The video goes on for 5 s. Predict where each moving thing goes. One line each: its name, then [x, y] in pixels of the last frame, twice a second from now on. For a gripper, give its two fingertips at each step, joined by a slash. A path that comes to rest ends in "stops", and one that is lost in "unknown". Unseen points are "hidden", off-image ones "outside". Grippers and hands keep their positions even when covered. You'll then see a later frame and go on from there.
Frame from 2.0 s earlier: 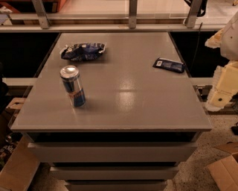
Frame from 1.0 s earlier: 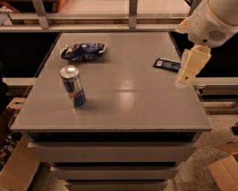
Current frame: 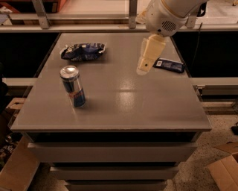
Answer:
cream two-finger robot gripper: [141, 72]/[137, 19] [138, 76]/[138, 26] [136, 79]/[139, 32] [133, 80]/[139, 36] [128, 74]/[135, 34] [132, 70]/[139, 30] [136, 62]/[140, 20] [139, 56]/[143, 10] [146, 57]/[148, 12] [149, 65]/[150, 24] [151, 73]/[152, 36]

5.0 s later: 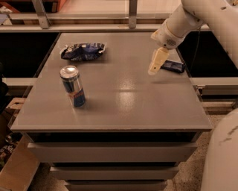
dark blue snack bar: [169, 65] [169, 65] [169, 65] [169, 65] [169, 65] [170, 66] [171, 66] [167, 60] [156, 44] [152, 46] [142, 50]
cream two-finger robot gripper: [151, 73]/[152, 36] [151, 74]/[151, 39] [153, 75]/[154, 42] [157, 75]/[159, 45] [162, 75]/[165, 48] [162, 72]/[164, 54] [163, 69]/[163, 60] [159, 63]/[159, 55] [148, 48]/[146, 38] [144, 50]/[142, 40] [135, 54]/[132, 44]

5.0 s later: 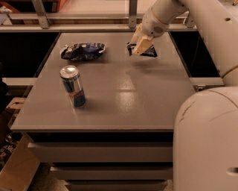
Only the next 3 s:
dark blue snack bar: [142, 50] [129, 49] [121, 45] [119, 47] [114, 68] stops
cream two-finger robot gripper: [135, 54]/[132, 44] [123, 54]/[119, 44] [116, 50]/[111, 40] [117, 45]/[111, 28] [123, 44]/[110, 6] [127, 47]/[115, 5] [131, 49]/[119, 3]

